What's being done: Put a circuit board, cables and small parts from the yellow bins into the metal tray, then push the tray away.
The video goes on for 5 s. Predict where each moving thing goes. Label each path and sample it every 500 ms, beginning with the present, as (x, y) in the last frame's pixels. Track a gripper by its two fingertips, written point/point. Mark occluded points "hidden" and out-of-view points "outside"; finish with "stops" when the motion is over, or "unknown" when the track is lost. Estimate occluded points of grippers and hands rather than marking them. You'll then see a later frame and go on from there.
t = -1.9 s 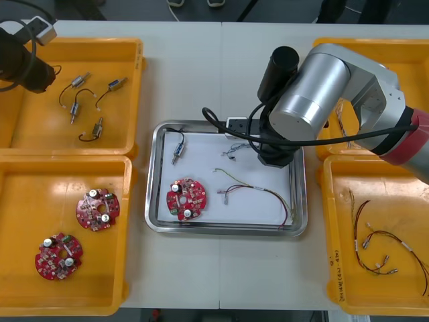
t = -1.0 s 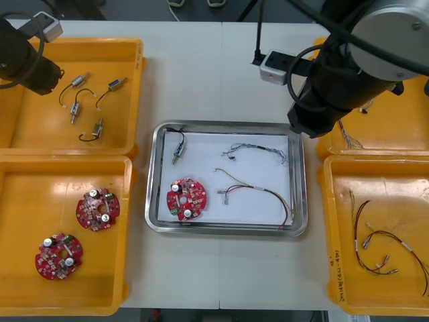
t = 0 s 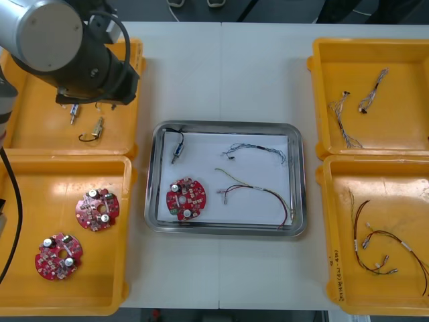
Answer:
robot's left gripper: (122, 97)/(115, 97) (166, 124)/(159, 123) (185, 137)/(179, 137) (193, 146)/(187, 146) (195, 153)/(190, 153) (205, 155)/(184, 153) (201, 146)/(178, 144) (146, 120)/(120, 121) (95, 112)/(69, 111) (53, 135)/(27, 136) (28, 171)/(1, 171)
robot's right gripper: (428, 143)/outside outside outside outside outside outside outside outside (418, 182)/outside (356, 166)/(377, 151) (308, 176)/(323, 155)

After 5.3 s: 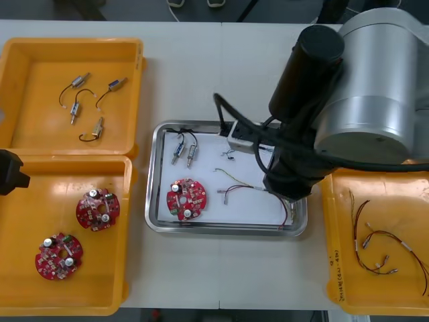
metal tray: (226, 178) (226, 178) (226, 178) (226, 178) (226, 177) (226, 171) (226, 159) (236, 133) (237, 121) (237, 109) (238, 97)
round red circuit board: (186, 199) (186, 199) (186, 199) (186, 199) (186, 198) (187, 192) (188, 181) (198, 153) (199, 140) (200, 128) (201, 115)
small solenoid with black wire: (178, 148) (178, 148) (178, 148) (178, 148) (178, 147) (178, 142) (178, 133) (189, 109) (191, 97) (193, 86) (194, 75)
small solenoid with black wire: (192, 150) (192, 150) (192, 150) (192, 150) (192, 149) (192, 144) (191, 135) (202, 110) (203, 99) (205, 88) (206, 76)
grey cable bundle: (253, 150) hidden hidden (253, 150) (253, 149) (253, 144) (251, 133) (261, 110) (262, 99) (263, 89) (263, 78)
red, black and yellow cable: (256, 193) hidden hidden (256, 193) (256, 192) (256, 186) (255, 174) (264, 147) (264, 135) (265, 123) (265, 111)
robot's right gripper: (275, 187)/(284, 163) (248, 210)/(250, 185) (232, 229)/(233, 205) (224, 242)/(225, 219) (223, 241)/(225, 219) (224, 231)/(224, 224) (227, 212)/(227, 206) (236, 182)/(236, 176) (237, 166)/(237, 160) (235, 160)/(236, 155) (238, 141)/(238, 136)

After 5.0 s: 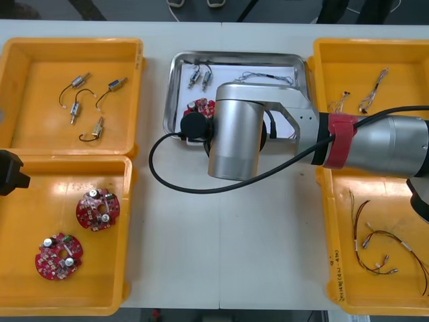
metal tray: (238, 97) (235, 88) (233, 79) (233, 72) (233, 70) stops
round red circuit board: (201, 115) (200, 104) (199, 96) (199, 91) (199, 89) stops
small solenoid with black wire: (194, 75) (192, 66) (191, 59) (192, 53) (191, 50) stops
small solenoid with black wire: (206, 76) (204, 67) (203, 60) (203, 54) (202, 51) stops
grey cable bundle: (263, 78) (261, 69) hidden hidden hidden (256, 50) hidden hidden hidden (256, 50) (256, 50)
red, black and yellow cable: (265, 111) (263, 101) (261, 92) (261, 86) (260, 84) (259, 82) (259, 82) (259, 82) hidden (259, 82) (259, 82)
robot's right gripper: (238, 141)/(238, 136) (236, 127)/(236, 122) (234, 118)/(235, 113) (231, 108)/(232, 104) (231, 108)/(231, 104) (230, 109)/(231, 105) (234, 117)/(236, 97) (232, 126)/(235, 103) (249, 121)/(260, 98) (311, 99)/(331, 82) (388, 117)/(414, 109)

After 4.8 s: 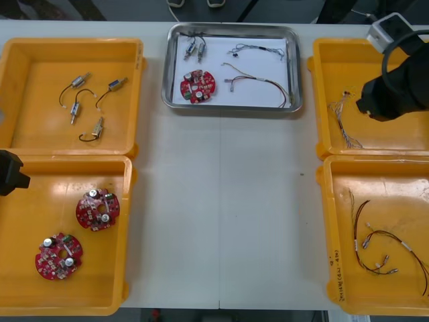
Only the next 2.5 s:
robot's right gripper: (358, 106)/(382, 94) (420, 144)/outside (427, 172)/outside (428, 180)/outside (428, 183)/outside (428, 184)/outside

